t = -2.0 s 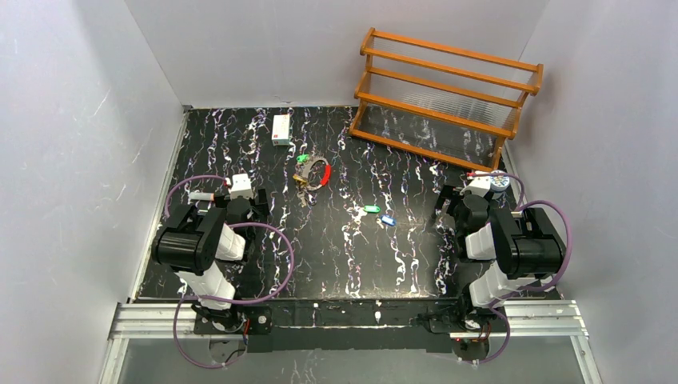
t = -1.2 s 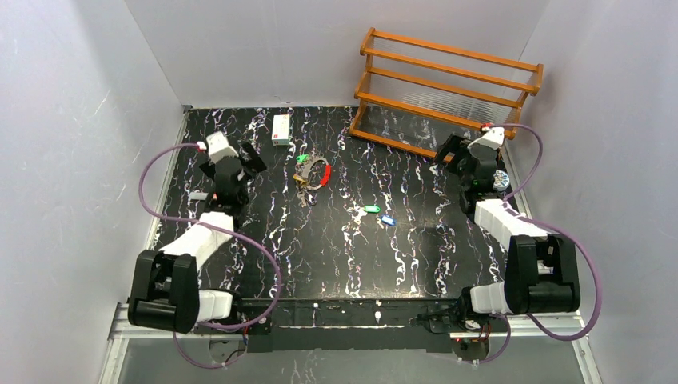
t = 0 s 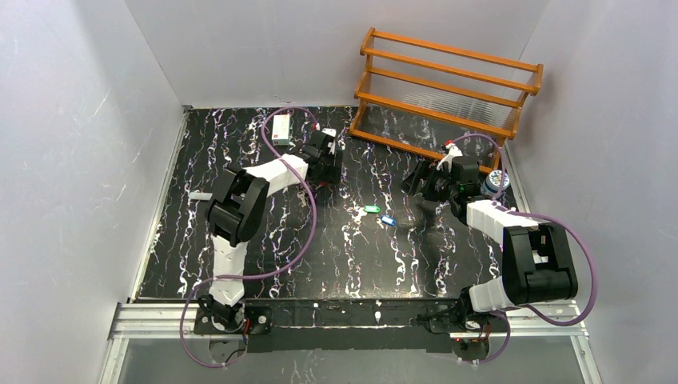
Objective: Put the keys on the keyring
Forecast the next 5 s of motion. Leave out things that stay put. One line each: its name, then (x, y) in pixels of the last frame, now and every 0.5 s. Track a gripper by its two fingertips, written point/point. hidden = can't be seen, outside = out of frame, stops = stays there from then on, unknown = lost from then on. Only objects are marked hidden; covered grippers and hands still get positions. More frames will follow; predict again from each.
large metal keyring with red grip and keys: (314, 175) (311, 196) (312, 210) (317, 208) (310, 213) (309, 213) (308, 213) (310, 221) (311, 229) stops
robot's left gripper: (321, 178)/(337, 180) (321, 206)/(330, 207) (323, 209)/(339, 208) (293, 210)/(307, 203) (285, 211)/(300, 205) (300, 208)/(313, 205) (316, 218)/(329, 218) (319, 233)/(327, 234) (318, 217)/(328, 219) (320, 218)/(330, 219) (313, 208)/(324, 209)
robot's right gripper: (400, 184)/(421, 189) (394, 188)/(414, 192) (359, 190)/(377, 189) (334, 197)/(348, 194) (321, 221)/(326, 218) (328, 220)/(335, 217) (351, 210)/(360, 210) (350, 210)/(361, 210) (351, 194)/(364, 189) (335, 216)/(343, 214) (322, 222)/(331, 220)

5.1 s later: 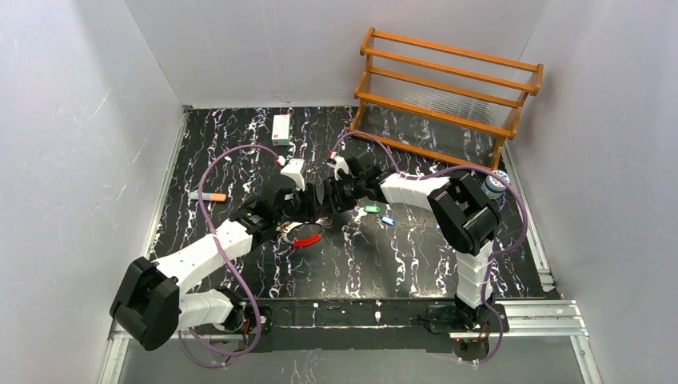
robot's left gripper: (311, 207)/(322, 208) (308, 211)/(320, 213) (308, 206)/(320, 211) (307, 206)/(319, 213) (312, 208)/(323, 216) (311, 207)/(322, 214) (311, 209)/(322, 216) (317, 220)/(326, 228) (331, 229)/(336, 241) (330, 234)/(334, 246) (328, 234)/(332, 245)
robot's right gripper: (319, 216)/(327, 214) (328, 217)/(337, 215) (326, 222)/(332, 223) (317, 206)/(322, 206) (329, 216)/(334, 216) (323, 215)/(326, 216) (318, 206)/(321, 206) (343, 215)/(348, 216) (342, 215)/(346, 216) (332, 220)/(337, 221) (326, 212)/(330, 213)

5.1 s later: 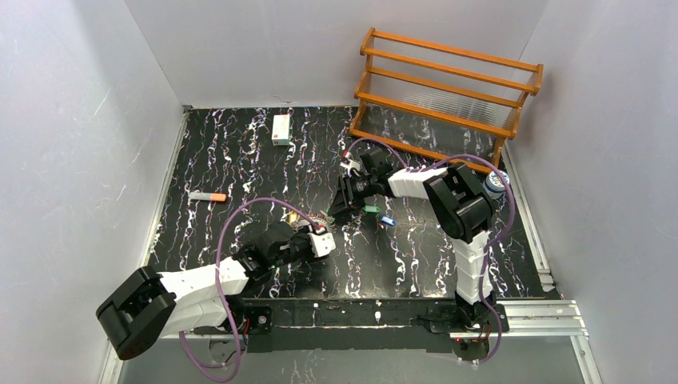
robot's right gripper: (328, 213)/(333, 215) (334, 221)/(341, 223) (330, 223)/(333, 224) (326, 217)/(328, 218) (331, 224)/(337, 225) (334, 228)/(345, 230) (338, 234)/(346, 235) (332, 231)/(336, 232) (330, 226)/(335, 226) (327, 222)/(332, 222) (326, 220)/(330, 220)

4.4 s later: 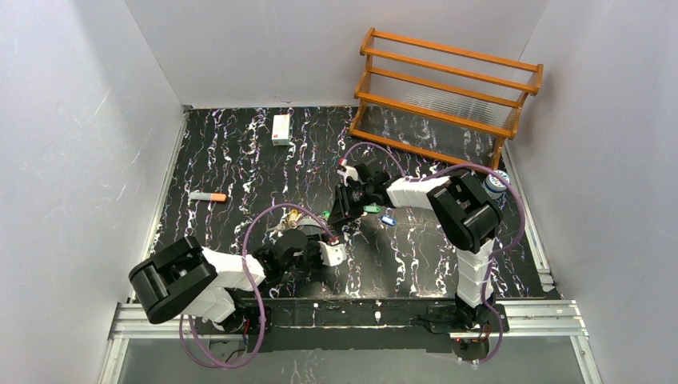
large metal keyring with red grip and keys: (309, 229) (309, 229) (308, 228) (310, 229) (312, 230) (320, 237) (327, 243) (328, 246) (329, 246) (330, 248) (334, 251)
robot's left gripper: (330, 240)/(331, 246) (333, 237)/(335, 242) (334, 232)/(334, 232) (333, 230)/(333, 230) (333, 227)/(333, 227) (341, 228)/(341, 228) (346, 234)/(346, 234) (346, 234)/(346, 234) (343, 226)/(347, 236) (336, 222)/(340, 230) (337, 231)/(341, 243)
robot's right gripper: (328, 222)/(332, 222) (326, 220)/(330, 220) (325, 221)/(330, 221) (327, 215)/(337, 215) (338, 212)/(347, 206) (351, 236)/(351, 215) (342, 236)/(342, 217) (345, 233)/(345, 227) (344, 228)/(344, 228) stops

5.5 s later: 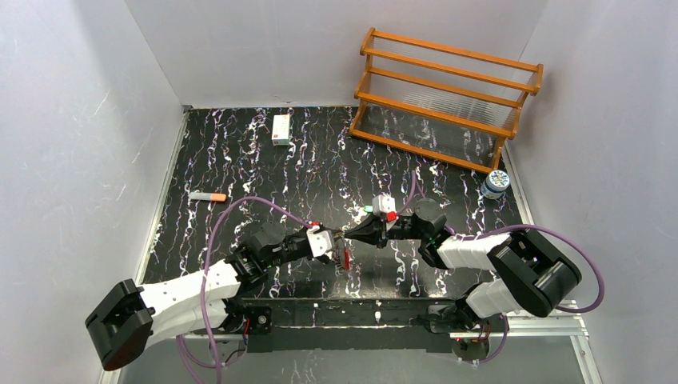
robot's left gripper: (341, 234)/(342, 236) (342, 237)/(342, 237) (344, 234)/(344, 234) (342, 230)/(344, 236) (331, 224)/(336, 232) (334, 227)/(338, 234) (340, 231)/(342, 234) (343, 233)/(343, 233) (342, 234)/(342, 234) stops
robot's right gripper: (344, 235)/(344, 235) (345, 240)/(345, 225) (343, 233)/(343, 223) (344, 230)/(344, 230) (344, 231)/(344, 231) (344, 227)/(344, 227) (344, 229)/(344, 229) (344, 231)/(344, 231) (344, 231)/(344, 215) (346, 236)/(345, 225) (347, 242)/(346, 228)

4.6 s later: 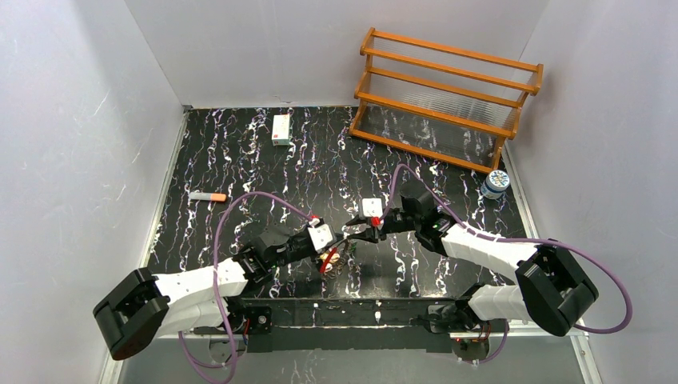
robot's left gripper: (345, 238)/(345, 238) (345, 238)/(345, 238) (345, 238)/(345, 238) (340, 227)/(343, 235) (336, 231)/(340, 240) (340, 238)/(342, 242) (342, 240)/(342, 240) (341, 239)/(341, 239) (336, 236)/(336, 236) (332, 233)/(332, 233) (328, 229)/(328, 229)
robot's right gripper: (346, 238)/(345, 225) (347, 242)/(346, 229) (345, 237)/(345, 237) (345, 239)/(345, 239) (343, 236)/(343, 236) (342, 237)/(342, 237) (342, 237)/(342, 237) (343, 246)/(343, 225) (344, 230)/(355, 202) (358, 188)/(381, 185) (373, 209)/(386, 209)

